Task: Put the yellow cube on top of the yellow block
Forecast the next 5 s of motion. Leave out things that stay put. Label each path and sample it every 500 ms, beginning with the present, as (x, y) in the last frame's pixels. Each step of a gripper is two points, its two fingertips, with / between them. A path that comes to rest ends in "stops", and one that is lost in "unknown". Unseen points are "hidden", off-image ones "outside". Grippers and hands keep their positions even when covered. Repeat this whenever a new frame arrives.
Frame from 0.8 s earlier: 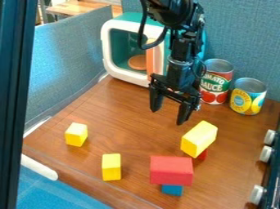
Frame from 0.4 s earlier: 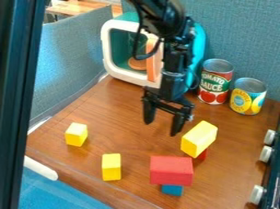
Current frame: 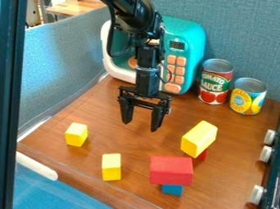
yellow cube: (76, 134) (76, 134) (76, 134) (76, 134) (76, 134) (76, 134) (76, 134) (79, 132) (83, 129) (134, 107) (186, 106)
black robot gripper: (126, 123)/(154, 131) (114, 122)/(141, 129) (98, 110)/(127, 117) (79, 114)/(107, 121) (71, 126)/(99, 133) (67, 128)/(94, 134) (63, 131)/(89, 135) (67, 130)/(90, 134) (76, 126)/(94, 131) (127, 103)/(146, 111) (180, 101)/(198, 113)

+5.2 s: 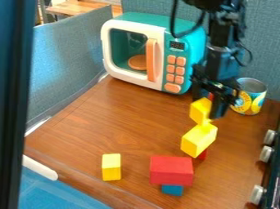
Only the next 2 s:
yellow cube: (202, 111) (207, 124) (204, 127) (201, 126) (198, 125)
black robot gripper: (196, 106)/(213, 118) (202, 120)/(218, 132) (198, 122)/(215, 134) (196, 121)/(212, 133) (193, 121)/(209, 132)

